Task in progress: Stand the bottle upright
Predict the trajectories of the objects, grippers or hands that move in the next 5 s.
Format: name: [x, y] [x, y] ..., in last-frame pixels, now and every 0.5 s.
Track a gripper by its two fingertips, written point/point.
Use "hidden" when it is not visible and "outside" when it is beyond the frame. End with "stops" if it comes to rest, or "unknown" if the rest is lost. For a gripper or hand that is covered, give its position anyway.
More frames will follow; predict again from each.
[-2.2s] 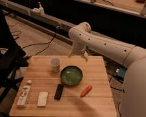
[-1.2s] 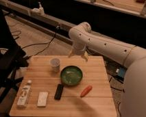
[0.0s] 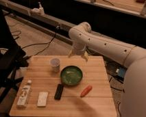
robot's right gripper: [86, 62]/[71, 58] [77, 65]/[61, 62] [58, 63]/[41, 60] [56, 64]/[38, 61] [49, 71]/[32, 70] [44, 75]/[27, 75] [39, 79]/[23, 77] [38, 80]/[22, 77] [38, 83]/[22, 80] [36, 85]/[22, 83] [30, 83]/[26, 82]

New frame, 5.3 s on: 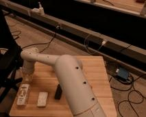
plastic bottle with white label: [23, 93] [22, 82] [21, 75] [21, 73] [27, 70] [34, 64] [37, 63] [37, 63] [37, 64] [35, 64] [32, 64]
robot's right gripper: [28, 81]/[27, 80] [26, 73]/[25, 73] [23, 61]/[21, 61] [22, 61]/[21, 61] [30, 59]/[29, 59] [37, 55]/[36, 55] [38, 54]/[37, 54] [39, 55]/[38, 55] [44, 57]/[33, 55] [44, 57]/[29, 55] [42, 56]/[26, 54]

